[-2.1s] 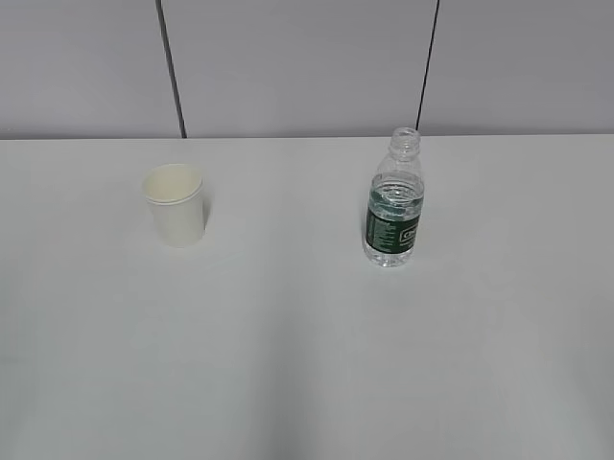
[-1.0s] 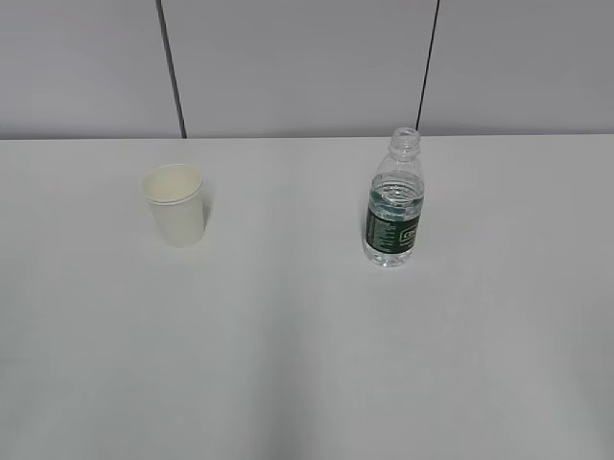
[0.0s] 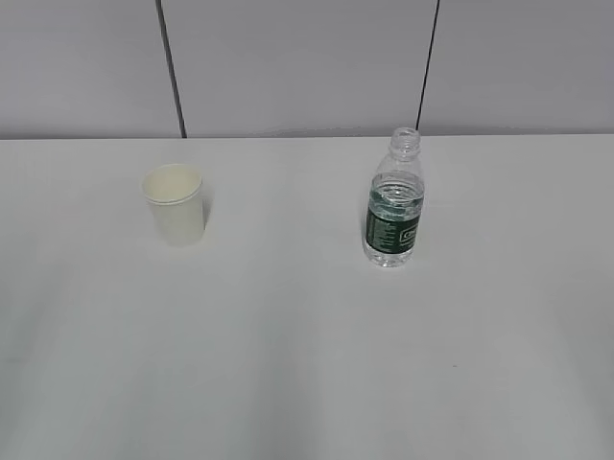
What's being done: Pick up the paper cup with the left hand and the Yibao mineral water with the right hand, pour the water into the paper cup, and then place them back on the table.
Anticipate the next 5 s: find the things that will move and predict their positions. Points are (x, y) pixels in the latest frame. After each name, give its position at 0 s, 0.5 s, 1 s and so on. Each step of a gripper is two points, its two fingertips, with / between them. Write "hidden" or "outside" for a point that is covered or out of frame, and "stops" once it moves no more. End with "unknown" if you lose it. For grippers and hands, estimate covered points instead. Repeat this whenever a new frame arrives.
robot's left gripper: outside outside outside outside outside (42, 200)/(72, 205) (82, 219)/(108, 224) (84, 223)/(109, 228) (86, 227)/(110, 232) (71, 218)/(121, 228) (88, 221)/(136, 235)
robot's right gripper: outside outside outside (587, 173)/outside (564, 176)/outside (530, 177)/(582, 167) (518, 184)/(569, 174) (518, 184)/(569, 174) (512, 188)/(562, 176) (508, 181)/(557, 172) (501, 194)/(549, 187)

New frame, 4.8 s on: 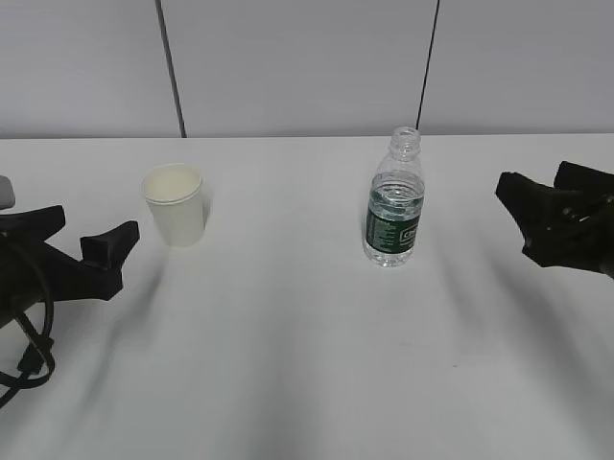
robot's left gripper: (75, 218)/(125, 230) (107, 226)/(149, 242) (107, 226)/(148, 242) (108, 227)/(147, 240) (103, 229)/(151, 244) (130, 235)/(175, 247) (151, 222)/(192, 231) (159, 209)/(198, 216) (165, 208)/(201, 215) (169, 209)/(198, 215) (178, 210)/(205, 217)
robot's right gripper: (507, 184)/(556, 176) (494, 212)/(540, 205) (489, 221)/(535, 214) (490, 216)/(535, 209) (484, 212)/(536, 207) (482, 208)/(535, 202) (483, 202)/(535, 197) (483, 202)/(535, 197) (483, 201)/(535, 196) (482, 203)/(534, 198) (452, 236)/(500, 226)

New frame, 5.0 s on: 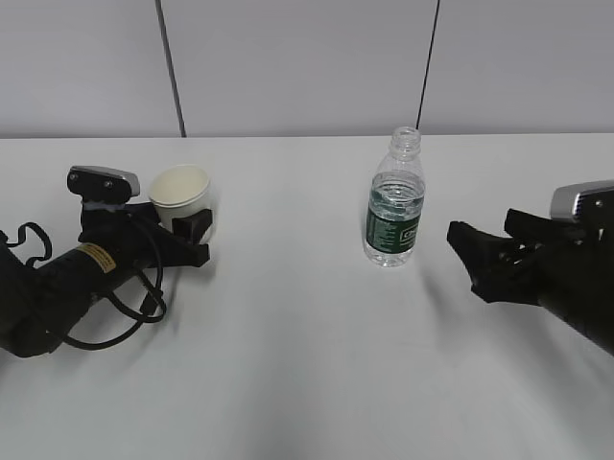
white paper cup: (182, 205) (183, 205) (183, 205) (186, 207) (188, 208) (189, 208) (191, 208) (199, 213) (218, 223) (231, 226) (249, 226)
robot's left gripper: (178, 210)/(205, 217) (178, 210)/(206, 217) (179, 210)/(206, 218) (182, 211)/(209, 219) (183, 211)/(210, 220) (185, 212)/(211, 220) (185, 212)/(211, 220) (196, 215)/(220, 225) (214, 225)/(235, 235) (229, 227)/(248, 238) (259, 224)/(277, 238)
robot's right gripper: (456, 232)/(504, 222) (424, 219)/(468, 208) (402, 222)/(443, 209) (386, 225)/(424, 210) (377, 225)/(414, 210) (374, 212)/(411, 198) (376, 211)/(407, 199) (377, 212)/(407, 200) (375, 214)/(405, 200) stops

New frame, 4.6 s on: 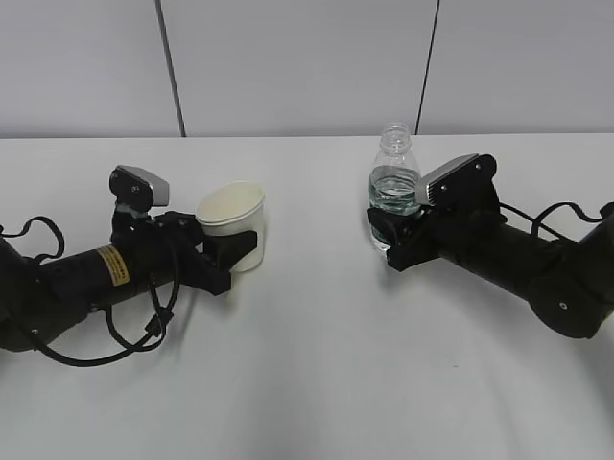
white paper cup: (233, 226) (253, 226) (273, 226) (292, 228) (309, 235) (308, 232) stops
clear water bottle with green label: (394, 193) (394, 191) (394, 189) (395, 185) (396, 178) (397, 174) (394, 175) (391, 177) (394, 169) stops
robot's left gripper: (231, 227)/(250, 239) (264, 223)/(281, 237) (286, 224)/(302, 239) (289, 226)/(305, 241) (307, 236)/(324, 253) (306, 232)/(323, 249) stops
robot's right gripper: (378, 214)/(408, 196) (376, 217)/(404, 195) (379, 215)/(405, 188) (382, 201)/(406, 170) (387, 194)/(408, 160) (390, 189)/(409, 153) (390, 192)/(408, 155) (380, 195)/(393, 156) (386, 188)/(398, 149) (389, 184)/(398, 144) (393, 181)/(400, 141)

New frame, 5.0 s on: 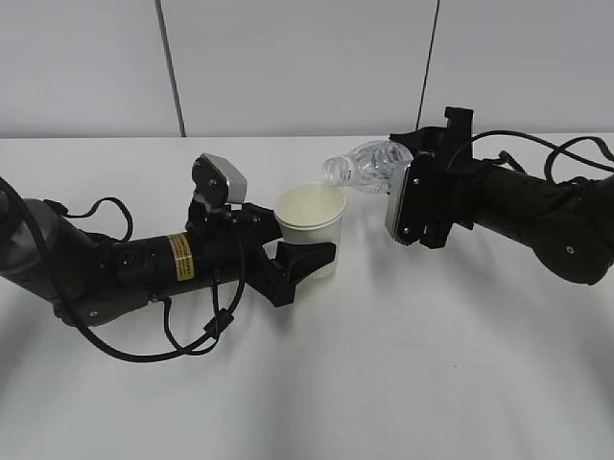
clear water bottle with green label: (393, 165) (392, 158) (390, 152) (388, 153) (383, 153) (383, 153) (383, 153) (382, 150) (382, 147) stops
robot's right gripper: (393, 181)/(400, 141) (392, 168)/(399, 128) (394, 167)/(398, 128) (393, 165)/(396, 125) (389, 165)/(390, 125) (390, 164)/(391, 125) (390, 164)/(390, 125) (390, 162)/(390, 123) (390, 157)/(390, 118) stops

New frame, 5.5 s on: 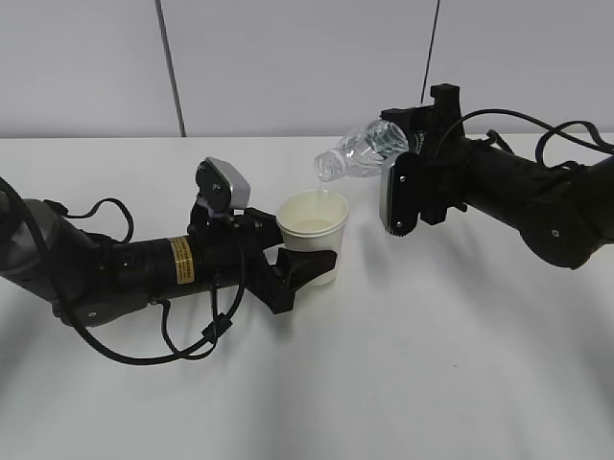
white paper cup: (313, 237) (312, 237) (310, 235) (307, 229) (299, 219) (277, 210) (238, 199) (199, 194) (187, 199) stops
clear water bottle with green label: (384, 145) (391, 140) (404, 125) (411, 132) (416, 139) (417, 149) (410, 157) (403, 157) stops
robot's left gripper: (308, 236)/(327, 257) (308, 236)/(327, 257) (307, 234)/(326, 255) (303, 227)/(323, 246) (297, 220)/(318, 236) (275, 210)/(297, 224) (232, 200)/(253, 212) (196, 195)/(218, 205) (184, 201)/(206, 211) stops
robot's right gripper: (391, 156)/(393, 116) (390, 155)/(399, 115) (402, 145)/(430, 113) (404, 153)/(437, 130) (402, 157)/(437, 143) (401, 166)/(435, 156) (388, 177)/(421, 166) (384, 175)/(417, 163) stops

